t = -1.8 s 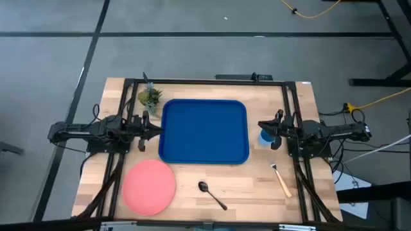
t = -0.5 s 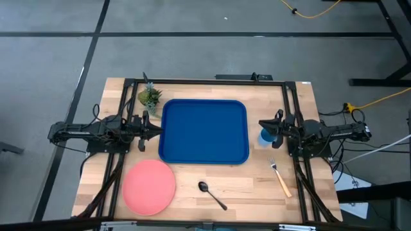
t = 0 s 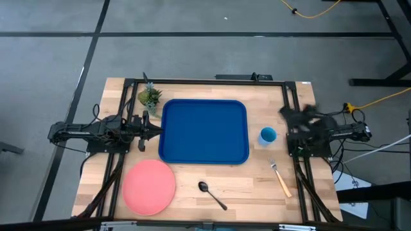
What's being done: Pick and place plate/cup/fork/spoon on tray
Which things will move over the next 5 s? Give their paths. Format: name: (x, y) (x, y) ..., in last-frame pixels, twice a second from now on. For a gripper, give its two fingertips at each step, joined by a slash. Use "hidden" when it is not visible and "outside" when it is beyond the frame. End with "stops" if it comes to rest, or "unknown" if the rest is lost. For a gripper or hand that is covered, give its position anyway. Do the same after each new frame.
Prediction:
light blue cup: (267, 137) (267, 137) (267, 137) (267, 137) (267, 137) (267, 137) (267, 136) (267, 135) (267, 134) (267, 134) (254, 126)
robot's right gripper: (285, 109)/(284, 108) (271, 106)/(272, 104) (265, 136)/(266, 135) (271, 138)/(271, 136) (271, 141)/(270, 138) (270, 144)/(270, 136) (268, 144)/(269, 136) (266, 142)/(267, 135) (266, 140)/(267, 137) (265, 139)/(265, 139) (256, 134)/(256, 134)

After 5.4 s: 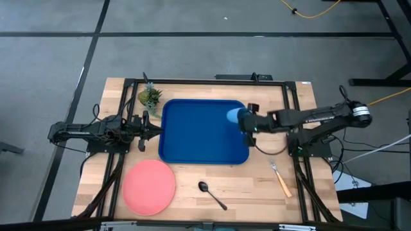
robot's left gripper: (164, 130)/(164, 131) (164, 130)/(164, 131) (164, 130)/(164, 131) (164, 130)/(164, 132) (164, 130)/(164, 131) (164, 130)/(164, 132) (164, 130)/(164, 132) (164, 130)/(164, 132) (160, 122)/(159, 123) (162, 128)/(161, 130) (158, 158)/(159, 159)
robot's right gripper: (238, 124)/(238, 123) (237, 118)/(237, 117) (234, 122)/(234, 121) (234, 122)/(235, 119) (234, 120)/(235, 117) (240, 131)/(240, 128) (260, 147)/(260, 143) (267, 163)/(268, 159) (271, 167)/(270, 164) (270, 163)/(271, 159) (271, 163)/(271, 160)

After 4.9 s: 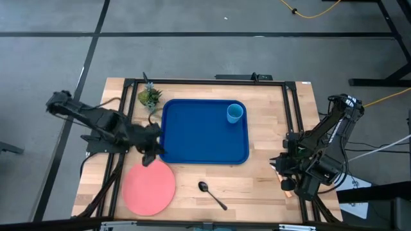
robot's left gripper: (165, 151)/(165, 153) (151, 172)/(152, 174) (159, 174)/(159, 176) (153, 165)/(156, 169) (154, 163)/(157, 167) (160, 161)/(162, 166) (147, 154)/(150, 158) (133, 154)/(138, 157) (133, 166)/(138, 168) (132, 167)/(136, 169) (132, 170)/(136, 172)

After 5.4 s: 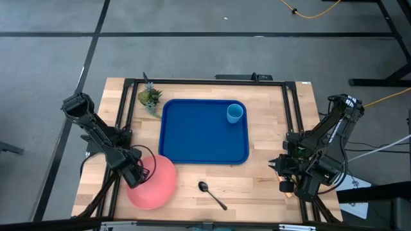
pink plate: (151, 182) (156, 190) (156, 191) (161, 189) (168, 176) (175, 163) (183, 145) (190, 129) (192, 131) (193, 133) (195, 133)
robot's left gripper: (131, 170)/(135, 173) (135, 176)/(139, 179) (137, 176)/(138, 177) (141, 174)/(141, 175) (146, 164)/(146, 164) (153, 154)/(153, 154) (160, 137)/(160, 137) (169, 128)/(169, 128) (170, 127)/(170, 127) (170, 128)/(172, 128) (170, 139)/(172, 140)

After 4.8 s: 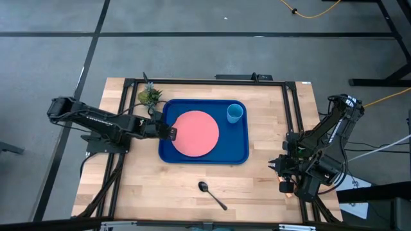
robot's left gripper: (170, 128)/(173, 129) (163, 160)/(165, 162) (163, 160)/(162, 163) (159, 150)/(158, 153) (159, 146)/(157, 149) (162, 138)/(161, 142) stops
robot's right gripper: (269, 166)/(269, 163) (269, 166)/(269, 163) (269, 167)/(269, 164) (269, 168)/(269, 164) (268, 166)/(268, 163) (266, 168)/(267, 164) (263, 175)/(263, 171) (270, 173)/(271, 170) (274, 165)/(276, 162) (281, 160)/(284, 157) (278, 155)/(280, 153)

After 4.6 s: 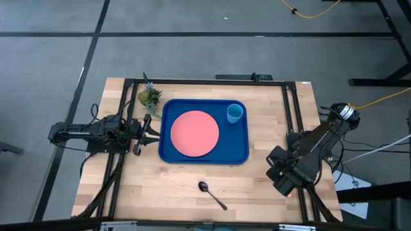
fork with wooden handle: (280, 178) (280, 178) (280, 178) (280, 178) (278, 178) (280, 176) (281, 175) (280, 175) (267, 171) (248, 161) (235, 152)
robot's right gripper: (279, 159)/(281, 157) (279, 155)/(282, 153) (278, 174)/(280, 172) (277, 174)/(279, 172) (274, 173)/(276, 171) (274, 169)/(276, 167) (274, 168)/(276, 167) (274, 168)/(275, 167) (263, 166)/(263, 166) (237, 154)/(237, 154) (231, 142)/(232, 142)

